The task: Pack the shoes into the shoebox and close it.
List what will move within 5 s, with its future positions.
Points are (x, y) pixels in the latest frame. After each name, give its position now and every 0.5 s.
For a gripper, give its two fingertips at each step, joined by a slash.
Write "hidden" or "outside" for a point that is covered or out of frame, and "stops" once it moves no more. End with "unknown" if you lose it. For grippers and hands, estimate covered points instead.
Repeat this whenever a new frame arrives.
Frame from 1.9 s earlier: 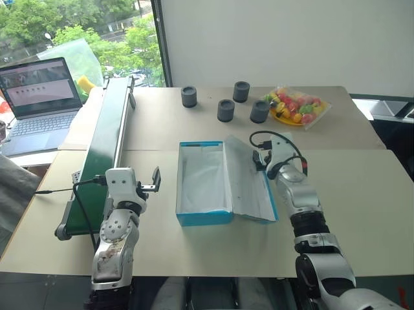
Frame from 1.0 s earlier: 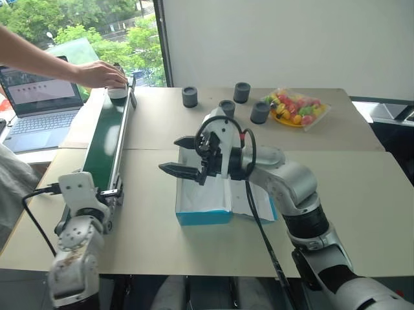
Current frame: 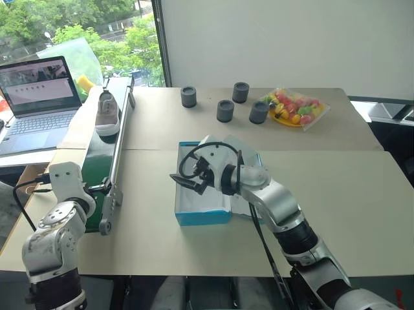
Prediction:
grey sneaker with white sole: (107, 114) (102, 136) (101, 155) (122, 150) (153, 129) (178, 130) (196, 131) (198, 133) (210, 141) (217, 167) (219, 174)
left gripper: (70, 178)/(107, 176) (70, 177)/(107, 176) (80, 176)/(113, 175) (109, 172)/(134, 170) (142, 157)/(164, 155) (166, 158)/(189, 159) (185, 160)/(210, 163) (182, 161)/(211, 169) (184, 178)/(209, 199) (188, 190)/(207, 218) (182, 189)/(201, 217)
right gripper: (169, 175)/(184, 157) (166, 170)/(183, 152) (166, 169)/(183, 150) (168, 163)/(185, 148) (179, 140)/(192, 140) (188, 127)/(198, 133) (193, 119)/(201, 129) (195, 123)/(201, 129) (206, 132)/(210, 137) (211, 158)/(215, 161) (215, 165)/(219, 169)

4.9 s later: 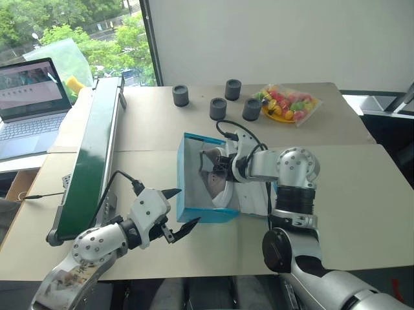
grey sneaker with white sole: (217, 176) (226, 165) (221, 169) (216, 173) stops
grey sneaker with white sole: hidden hidden hidden hidden hidden (105, 86) (103, 94) (99, 111) (94, 130) (89, 154) (88, 166)
left gripper: (182, 190)/(201, 218) (184, 187)/(202, 215) (172, 177)/(193, 200) (127, 153)/(160, 161) (78, 164)/(114, 164) (57, 172)/(95, 169) (63, 178)/(100, 176) (61, 180)/(99, 178) (61, 180)/(99, 178) (67, 185)/(102, 183) (72, 185)/(100, 185)
right gripper: (213, 168)/(217, 171) (224, 153)/(228, 158) (208, 141)/(211, 147) (184, 116)/(187, 123) (180, 174)/(187, 158) (177, 192)/(188, 168) (176, 186)/(190, 164) (175, 185)/(191, 164) (175, 186)/(191, 165) (177, 183)/(193, 163) (178, 182)/(194, 163)

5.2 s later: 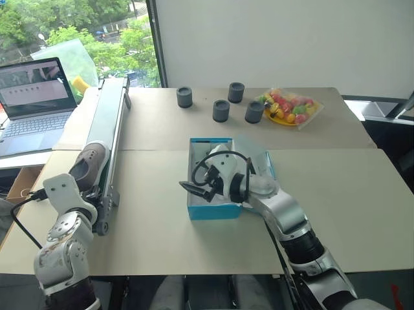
grey sneaker with white sole: (89, 168) (131, 120) (180, 136) (201, 136) (199, 134) (200, 129) (209, 130) (204, 161) (197, 181) (197, 177) (199, 175)
left gripper: (74, 185)/(98, 185) (115, 150)/(136, 147) (156, 161)/(177, 164) (172, 160)/(193, 166) (172, 160)/(198, 168) (172, 171)/(201, 184) (174, 183)/(197, 204) (168, 189)/(190, 213) (166, 192)/(187, 218) (168, 192)/(190, 218) (172, 190)/(193, 217)
right gripper: (179, 182)/(195, 163) (176, 166)/(195, 156) (197, 129)/(205, 145) (195, 119)/(204, 141) (190, 125)/(199, 139) (192, 121)/(199, 132) (202, 124)/(207, 130) (196, 159)/(202, 157) (190, 179)/(197, 172) (189, 166)/(197, 160) (206, 145)/(212, 141)

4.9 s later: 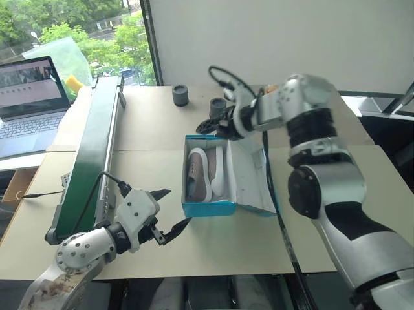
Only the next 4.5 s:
grey sneaker with white sole: (215, 171) (215, 171) (215, 171) (216, 166) (215, 163) hidden hidden hidden hidden hidden
blue shoebox with hinged lid: (228, 176) (228, 176) (228, 176) (226, 170) (223, 167) (214, 168) (205, 169) (203, 169) stops
left gripper: (171, 191)/(192, 217) (175, 188)/(195, 215) (173, 189)/(192, 216) (175, 184)/(193, 212) (176, 182)/(193, 209) (176, 183)/(193, 210) (176, 184)/(193, 210) (162, 182)/(183, 206) (149, 180)/(175, 200) (142, 170)/(171, 187)
right gripper: (196, 131)/(203, 128) (245, 199)/(249, 195) (249, 237)/(252, 229) (251, 206)/(256, 200) (249, 182)/(255, 178) (230, 165)/(237, 162) (211, 149)/(220, 147) (190, 147)/(198, 142) (182, 153)/(188, 146) (186, 148)/(192, 145)

